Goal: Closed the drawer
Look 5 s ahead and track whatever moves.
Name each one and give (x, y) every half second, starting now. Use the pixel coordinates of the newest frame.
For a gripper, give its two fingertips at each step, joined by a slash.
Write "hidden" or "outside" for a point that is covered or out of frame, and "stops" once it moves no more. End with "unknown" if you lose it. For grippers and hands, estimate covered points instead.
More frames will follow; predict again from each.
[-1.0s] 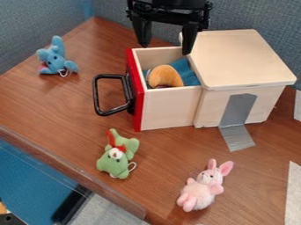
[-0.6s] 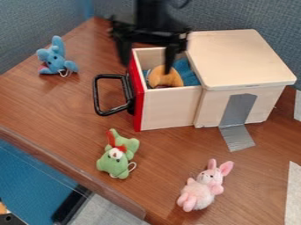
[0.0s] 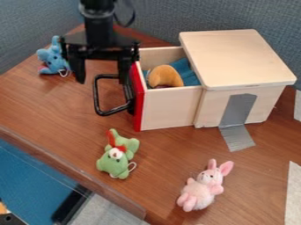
wooden drawer with red front and black handle: (163, 88) (163, 88) (163, 88) (163, 88) (166, 88) (168, 88) (168, 88) (168, 88) (168, 88) (190, 86) (218, 83)
toy croissant: (166, 77) (166, 77) (166, 77) (166, 77) (169, 77) (170, 77) (171, 77) (171, 77) (171, 77) (191, 75) hidden
black robot gripper: (81, 83)/(123, 84) (80, 92)/(118, 93) (80, 99)/(116, 100) (91, 99)/(104, 100) (95, 99)/(102, 100) (97, 99)/(104, 100) (96, 100)/(104, 101) (96, 102)/(105, 102) (95, 104)/(105, 104) (120, 99)/(128, 100) (150, 97)/(157, 98)

